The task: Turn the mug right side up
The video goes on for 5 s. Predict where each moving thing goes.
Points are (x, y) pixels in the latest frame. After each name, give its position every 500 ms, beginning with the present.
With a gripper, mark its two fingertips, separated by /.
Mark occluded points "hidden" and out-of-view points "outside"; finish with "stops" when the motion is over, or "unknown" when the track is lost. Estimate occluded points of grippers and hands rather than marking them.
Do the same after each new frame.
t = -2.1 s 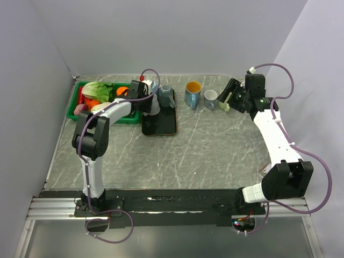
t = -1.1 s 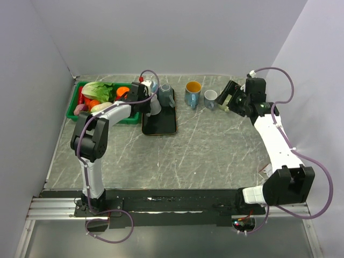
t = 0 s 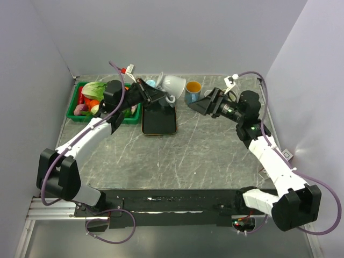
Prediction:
white footed mug: (172, 87) (176, 75) (174, 68) (172, 67) (170, 65) (170, 65) (172, 66) (171, 66) (196, 72) (234, 83) (250, 99)
robot's left gripper: (167, 94)/(167, 94) (171, 85)/(171, 85) (169, 79)/(169, 79) (169, 79)/(169, 79) (168, 79)/(168, 78) (169, 78)/(169, 78) (171, 80)/(171, 80) (170, 81)/(170, 80) (172, 91)/(177, 91) (169, 95)/(180, 93) (166, 102)/(179, 99)
robot's right gripper: (189, 104)/(196, 106) (178, 90)/(184, 91) (175, 84)/(177, 86) (173, 83)/(174, 84) (172, 81)/(172, 82) (172, 80)/(172, 81) (171, 81)/(171, 81) (171, 82)/(171, 82) (187, 86)/(188, 86) (238, 95)/(240, 96) (247, 109)/(249, 110)

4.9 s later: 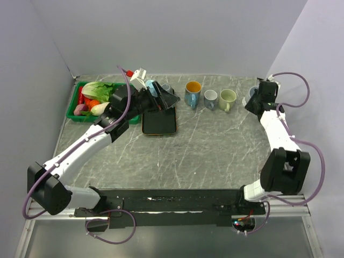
white footed mug: (251, 97) (247, 104) (246, 107) stops
robot's left gripper: (166, 101)/(179, 98) (166, 100)/(179, 98) (165, 102)/(179, 99) (165, 102)/(179, 98) (157, 99)/(173, 95) (158, 90)/(174, 83) (162, 100)/(176, 94) (164, 102)/(175, 97) (165, 100)/(172, 97) (166, 103)/(170, 101) (162, 104)/(169, 102)
robot's right gripper: (248, 106)/(250, 108) (244, 113)/(246, 114) (242, 116)/(244, 117) (238, 112)/(245, 115) (239, 106)/(254, 114) (240, 101)/(254, 112) (238, 107)/(252, 119) (239, 108)/(253, 119) stops

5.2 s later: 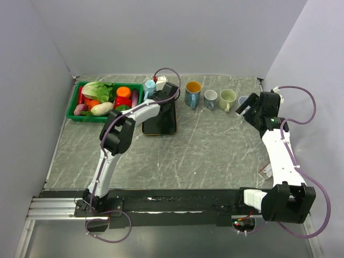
grey-blue faceted mug: hidden hidden hidden (178, 77) (186, 68) (188, 65) (186, 66) (185, 70) (199, 76) (232, 92) (258, 110)
robot's left gripper: (163, 103)/(168, 102) (164, 103)/(166, 103) (164, 100)/(166, 100) (178, 84)/(179, 83) (183, 78)/(183, 77) (187, 78)/(187, 77) (186, 78)/(186, 77) (184, 85)/(188, 81) (168, 99)/(181, 97) (154, 100)/(170, 98) (152, 101)/(167, 99)
robot's right gripper: (239, 110)/(252, 121) (235, 109)/(249, 120) (213, 106)/(223, 114) (186, 98)/(192, 104) (186, 84)/(190, 90) (186, 79)/(188, 83) (186, 81)/(186, 81) (185, 84)/(186, 85) (198, 89)/(200, 90) (222, 104)/(224, 104) (255, 117)/(258, 119)

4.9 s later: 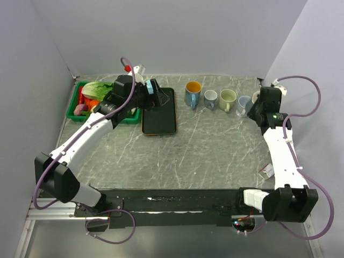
grey-blue faceted mug: (257, 104) (259, 120) stops
light blue faceted mug: (152, 91) (152, 91) (152, 91) (152, 91) (152, 91) (152, 91) (152, 91) (152, 91) (153, 90) (155, 91) (159, 78)
robot's left gripper: (152, 101)/(168, 98) (151, 103)/(167, 100) (149, 104)/(164, 101) (148, 103)/(163, 98) (144, 96)/(160, 93) (144, 97)/(159, 97) (142, 95)/(157, 97) (145, 94)/(154, 95) (150, 95)/(151, 95) (152, 96)/(153, 96) (154, 92)/(155, 91)
robot's right gripper: (252, 112)/(254, 114) (254, 132)/(256, 133) (254, 128)/(256, 129) (251, 122)/(262, 129) (251, 110)/(265, 121) (241, 98)/(256, 109) (238, 99)/(252, 109) (238, 99)/(251, 109) (238, 99)/(251, 109) (228, 98)/(241, 108) (198, 100)/(208, 106)

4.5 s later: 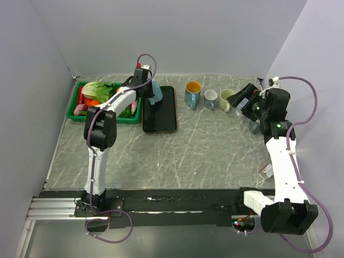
light blue faceted mug: (155, 91) (159, 78) (163, 65) (175, 62) (177, 62) (178, 63) (193, 76) (214, 94) (226, 110) (233, 121) (232, 120)
robot's left gripper: (152, 96)/(153, 96) (154, 92)/(155, 91) (158, 72)/(158, 72) (172, 73)/(172, 73) (173, 72)/(173, 72) (175, 73)/(175, 72) (176, 88)/(181, 80) (150, 95)/(164, 89) (146, 95)/(161, 89) (144, 95)/(160, 89) (143, 96)/(159, 91)
robot's right gripper: (228, 98)/(241, 108) (198, 100)/(208, 106) (176, 94)/(183, 102) (174, 76)/(177, 81) (176, 75)/(177, 78) (179, 76)/(179, 77) (189, 88)/(191, 89) (212, 104)/(214, 105) (228, 124)/(231, 125) (230, 131)/(232, 132) (227, 129)/(235, 131)

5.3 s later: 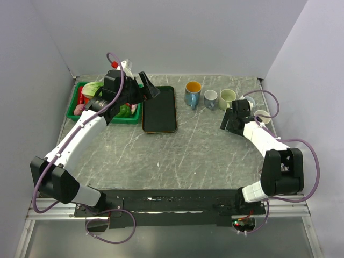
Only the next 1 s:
robot's left gripper: (143, 96)/(159, 91) (140, 98)/(157, 93) (119, 93)/(138, 87)
robot's right gripper: (225, 128)/(239, 133) (227, 118)/(245, 125) (231, 92)/(250, 99)

